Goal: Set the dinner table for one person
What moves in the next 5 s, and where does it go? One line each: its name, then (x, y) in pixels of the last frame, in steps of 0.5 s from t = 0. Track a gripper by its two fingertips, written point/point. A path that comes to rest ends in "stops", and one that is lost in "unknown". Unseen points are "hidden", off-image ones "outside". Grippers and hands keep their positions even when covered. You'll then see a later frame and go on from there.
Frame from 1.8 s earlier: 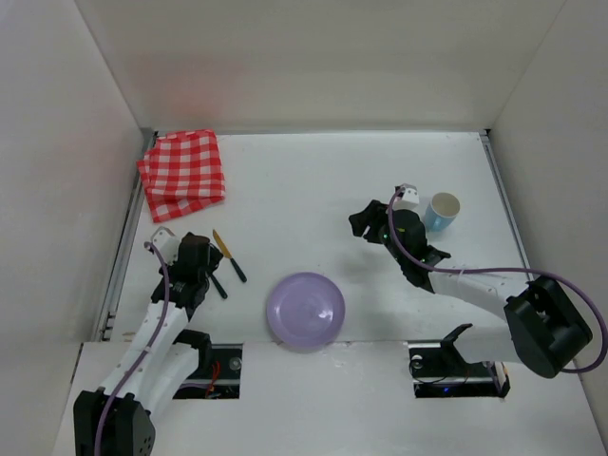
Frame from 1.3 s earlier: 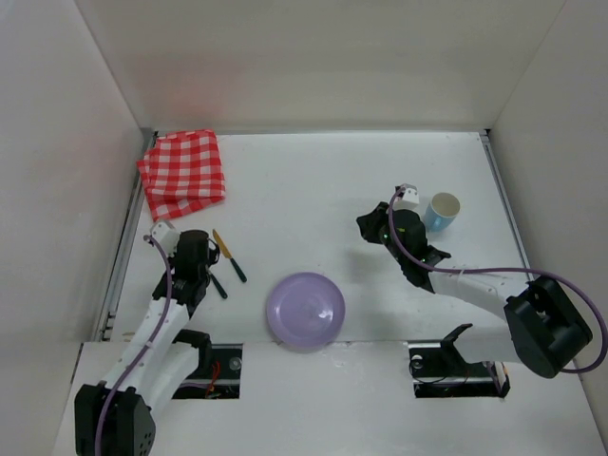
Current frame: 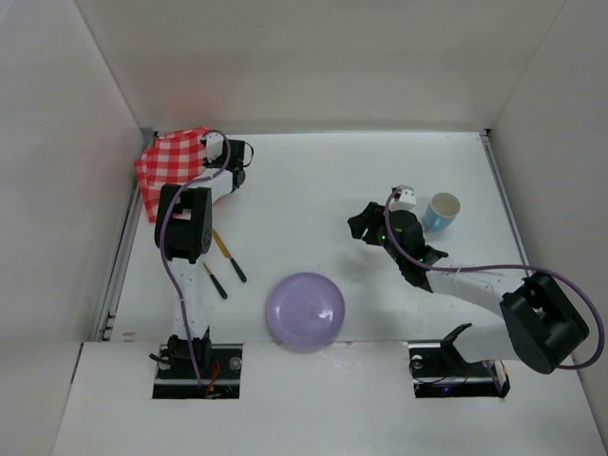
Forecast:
red checkered cloth: (180, 173) (243, 164) (284, 182) (300, 189) (300, 190) (299, 192) (293, 198) (312, 202) (328, 209) stops
robot's left gripper: (216, 183)/(219, 182) (281, 181)/(284, 180) (336, 207)/(345, 203) (276, 196)/(286, 188) (218, 253)/(224, 245) (225, 256)/(230, 248) (239, 254)/(248, 243) (256, 245)/(264, 237) (250, 243)/(260, 235) (264, 228)/(274, 221) (258, 238)/(266, 230)
robot's right gripper: (349, 219)/(364, 222) (351, 218)/(366, 220) (381, 206)/(397, 213) (365, 218)/(366, 218) (276, 201)/(297, 193) (263, 214)/(275, 205) (279, 196)/(279, 196) (371, 201)/(372, 202) (397, 223)/(403, 233) (378, 228)/(381, 230) (363, 240)/(365, 242)

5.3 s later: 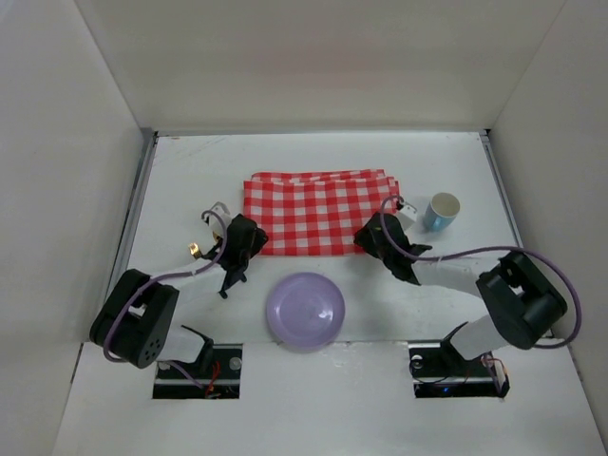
purple plate: (305, 310) (305, 310) (303, 308) (315, 228) (313, 207) (313, 211) stops
robot's left gripper: (253, 239)/(262, 231) (261, 226)/(266, 222) (255, 232)/(262, 228) (233, 234)/(241, 228) (245, 235)/(253, 229) (249, 236)/(256, 231) (250, 237)/(258, 232) (253, 236)/(261, 231) (255, 238)/(263, 233) stops
robot's right gripper: (357, 233)/(367, 240) (333, 271)/(350, 273) (337, 298)/(337, 298) (354, 219)/(354, 219) (345, 211)/(345, 211) (345, 213)/(345, 213) (344, 204)/(359, 210) (437, 199)/(443, 203) (434, 220)/(447, 228) (436, 221)/(439, 222) (439, 216)/(442, 217)

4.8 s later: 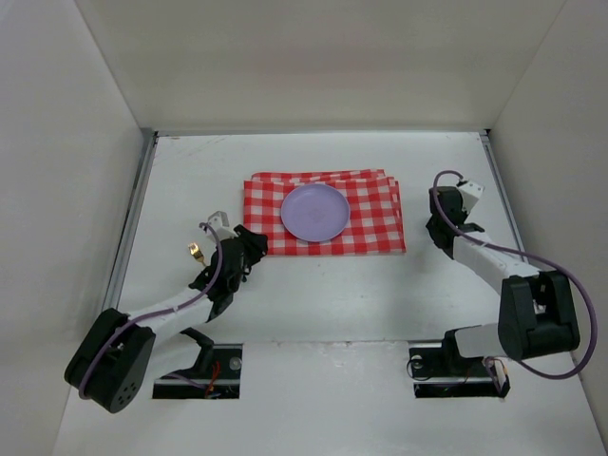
robot's left gripper: (256, 240)/(265, 235) (258, 241)/(267, 237) (258, 242)/(267, 237) (258, 242)/(267, 237) (244, 236)/(254, 230) (220, 265)/(230, 259) (231, 270)/(239, 266) (234, 269)/(239, 266) (234, 266)/(238, 263) (280, 228)/(284, 227) (354, 224)/(358, 223)
robot's right gripper: (441, 222)/(444, 224) (413, 182)/(416, 183) (370, 179)/(373, 180) (365, 184)/(372, 185) (369, 169)/(394, 174) (373, 213)/(374, 213) (371, 209)/(375, 210) (371, 207)/(377, 208) (372, 208)/(378, 209) (383, 206)/(391, 208) (393, 205)/(400, 208)

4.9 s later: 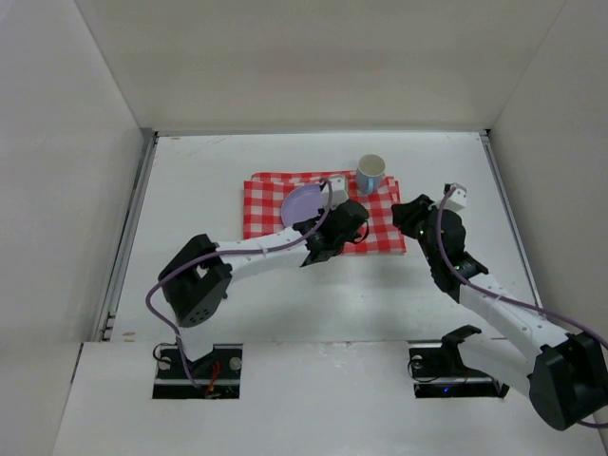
robot's left gripper: (348, 224)/(353, 224) (363, 229)/(367, 229) (360, 231)/(364, 230) (350, 227)/(361, 226) (237, 234)/(242, 232) (206, 282)/(214, 277) (214, 282)/(219, 278) (220, 265)/(224, 262) (267, 221)/(271, 221) (270, 225)/(275, 224) (272, 227)/(276, 226)
robot's right gripper: (394, 205)/(401, 208) (392, 204)/(399, 208) (394, 203)/(401, 207) (394, 203)/(402, 207) (394, 206)/(399, 209) (390, 207)/(399, 211) (383, 210)/(392, 214) stops

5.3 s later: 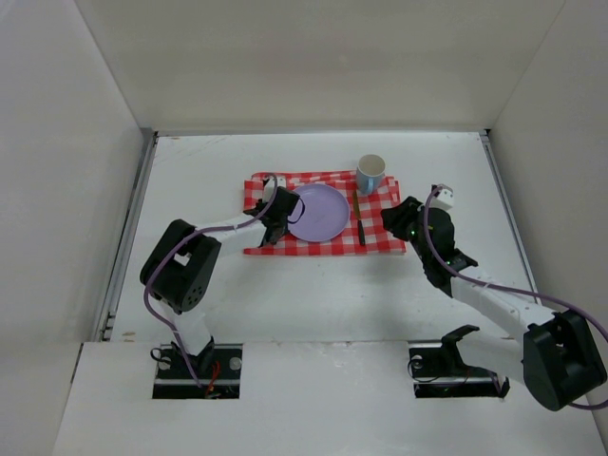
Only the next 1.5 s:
robot's left gripper: (270, 226)/(278, 226) (259, 217)/(273, 214) (204, 258)/(218, 246) (205, 270)/(217, 257)
robot's right gripper: (383, 210)/(392, 214) (389, 211)/(390, 211) (411, 206)/(426, 218) (425, 208)/(438, 222)

